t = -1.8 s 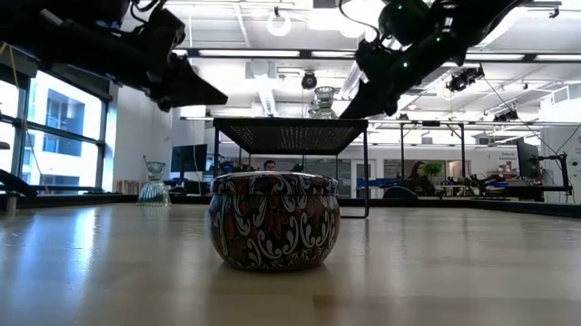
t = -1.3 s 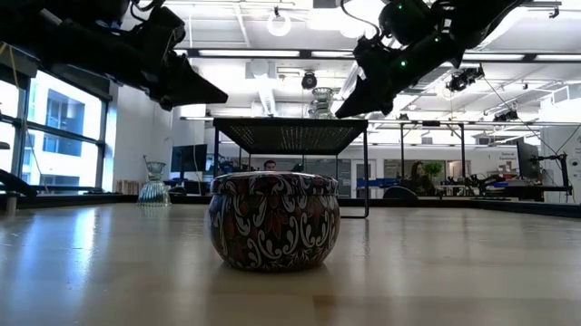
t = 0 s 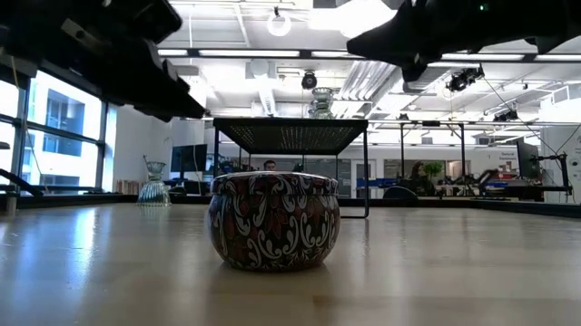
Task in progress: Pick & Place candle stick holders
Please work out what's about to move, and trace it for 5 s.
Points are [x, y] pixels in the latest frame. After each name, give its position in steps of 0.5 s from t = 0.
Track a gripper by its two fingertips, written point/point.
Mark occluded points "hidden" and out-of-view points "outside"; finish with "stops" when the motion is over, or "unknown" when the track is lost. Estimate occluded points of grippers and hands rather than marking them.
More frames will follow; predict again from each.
dark floral patterned candle tin: [274, 221] [274, 221] [274, 221] [274, 221] [274, 221] [273, 223] [275, 197] [277, 171] [279, 145] [269, 122] [261, 105]
robot's left gripper: [202, 112]/[202, 112] [222, 121]/[222, 121] [207, 112]/[207, 112] [200, 123]/[200, 123] [199, 127]/[199, 127] [198, 128]/[198, 128] [199, 128]/[198, 128] [196, 129]/[196, 129] [173, 123]/[173, 123] [170, 136]/[170, 136] [167, 140]/[167, 140]
robot's right gripper: [345, 48]/[345, 48] [341, 59]/[341, 59] [352, 86]/[352, 88] [284, 110]/[288, 150] [280, 158]/[280, 176] [288, 182]/[289, 193] [275, 176]/[270, 189] [254, 228]/[251, 225] [254, 137]/[268, 150] [228, 69]/[258, 81] [242, 101]/[269, 109]

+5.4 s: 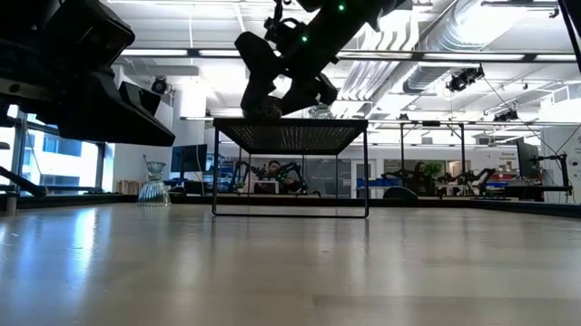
robot's left gripper: [167, 140]/[167, 140] [168, 140]/[168, 140] [181, 111]/[181, 111] [240, 65]/[241, 62] [240, 90]/[260, 77] [247, 100]/[269, 92] [256, 112]/[278, 106] [257, 113]/[274, 110] [253, 116]/[271, 111] [255, 120]/[273, 114] [255, 123]/[273, 116]
robot's right gripper: [244, 106]/[271, 115] [245, 106]/[275, 112] [249, 31]/[274, 44] [334, 7]/[337, 10] [333, 6]/[335, 8] [333, 6]/[334, 6] stops

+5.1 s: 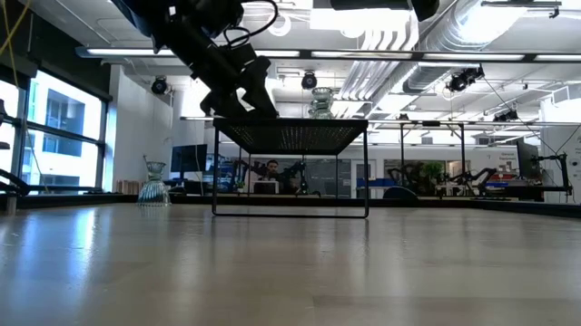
ribbed glass candlestick holder: [154, 185] [154, 185] [154, 185] [154, 185] [154, 185] [154, 185] [154, 185] [152, 183] [148, 152] [143, 120] [117, 84]
robot's left gripper: [255, 123]/[274, 116] [253, 121]/[275, 113] [221, 66]/[237, 56] [170, 124]/[171, 124] [162, 147]/[171, 147] [152, 156]/[171, 161] [153, 164]/[167, 169] [149, 164]/[158, 167] [146, 141]/[154, 142] [145, 102]/[148, 100] [127, 57]/[118, 48]
robot's right gripper: [332, 4]/[332, 4] [332, 4]/[332, 4] [333, 6]/[333, 6] [329, 3]/[329, 3] [327, 1]/[327, 1] outside outside outside outside outside outside

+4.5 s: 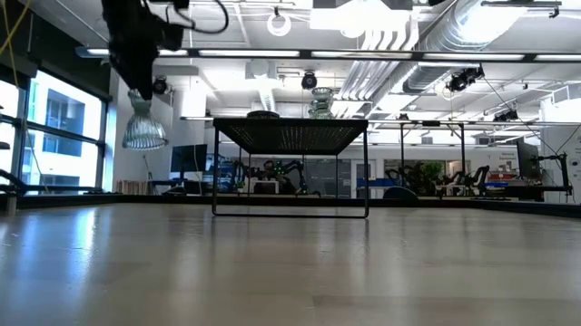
ribbed glass candlestick holder: [143, 120] [117, 84] [227, 118] [254, 149] [281, 179] [278, 181] [275, 182] [272, 183] [266, 178] [293, 100] [319, 77]
robot's left gripper: [145, 102]/[148, 100] [127, 57]/[118, 48] [221, 78]/[213, 69] [279, 135]/[277, 137] [280, 143]/[279, 145] [272, 103]/[266, 100] [204, 54]/[202, 52] [180, 95]/[179, 94] [182, 97]/[182, 97] [181, 104]/[181, 103] [181, 104]/[181, 103]
robot's right gripper: outside outside outside outside outside outside [345, 128]/[345, 128] [278, 162]/[299, 171] [249, 164]/[270, 170] [266, 50]/[276, 62] [311, 54]/[320, 59]

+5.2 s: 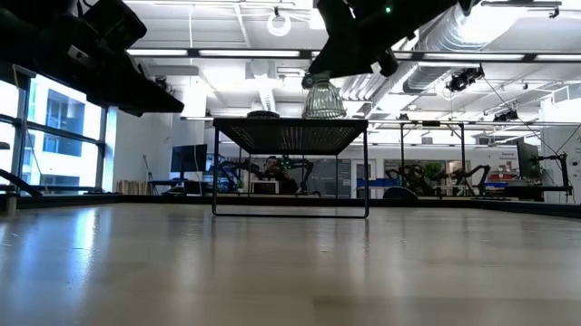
pink patterned candle tin: hidden hidden hidden hidden hidden hidden hidden hidden [563, 149] [482, 163] [347, 185]
robot's right gripper: [311, 71]/[320, 75] [315, 85]/[325, 89] [315, 88]/[331, 93] [325, 48]/[343, 56] [405, 8]/[406, 14] outside outside outside outside [346, 183]/[361, 188] [244, 224]/[266, 217]

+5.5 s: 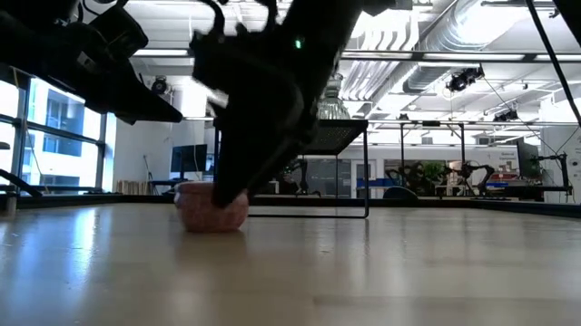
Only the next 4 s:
pink patterned candle tin: [212, 206] [206, 207] [203, 207] [205, 207] [207, 207] [223, 178] [242, 142] [261, 107] [261, 108]
robot's left gripper: [179, 115]/[179, 115] [176, 103]/[175, 102] [180, 142]/[156, 129] [210, 175]/[195, 180] [221, 212]/[213, 219] [227, 125]/[228, 108] [238, 109]/[253, 97] [257, 118]/[275, 109] [256, 118]/[274, 111]
robot's right gripper: [223, 204]/[247, 197] [311, 173]/[317, 167] [351, 133]/[351, 133] [349, 129]/[349, 129] [349, 126]/[349, 126] [349, 126]/[349, 126] [344, 124]/[344, 124] stops

